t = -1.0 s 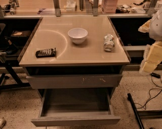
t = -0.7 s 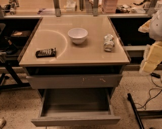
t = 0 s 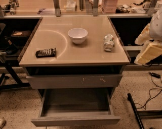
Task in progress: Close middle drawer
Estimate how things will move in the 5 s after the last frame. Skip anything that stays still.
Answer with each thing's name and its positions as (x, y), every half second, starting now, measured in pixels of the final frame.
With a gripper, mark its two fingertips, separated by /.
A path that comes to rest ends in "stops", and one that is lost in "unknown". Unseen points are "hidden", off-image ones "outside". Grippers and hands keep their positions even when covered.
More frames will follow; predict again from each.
robot gripper: (136, 62)/(136, 43) (136, 55)/(136, 48) (136, 58)/(137, 55) (137, 82)/(138, 78) (136, 101)/(137, 96) (133, 107)/(134, 102) (123, 124)/(124, 120) outside outside outside outside

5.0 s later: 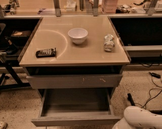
gray wooden drawer: (76, 107) (76, 107) (76, 107) (76, 103) (76, 99) (76, 99) (76, 98) (76, 95) (76, 92) (76, 90) (76, 88)
robot gripper: outside outside (101, 128)/(102, 128) (98, 121)/(99, 120) (96, 114)/(97, 112) (96, 114)/(97, 111) (97, 114)/(97, 112) (98, 112)/(98, 110) (98, 108)/(99, 106) (99, 104)/(99, 102) (99, 100)/(99, 98)

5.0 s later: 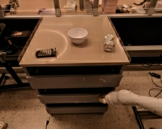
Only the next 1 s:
robot gripper: (99, 100)/(99, 98) (100, 102)/(101, 99) (106, 106)/(106, 104)

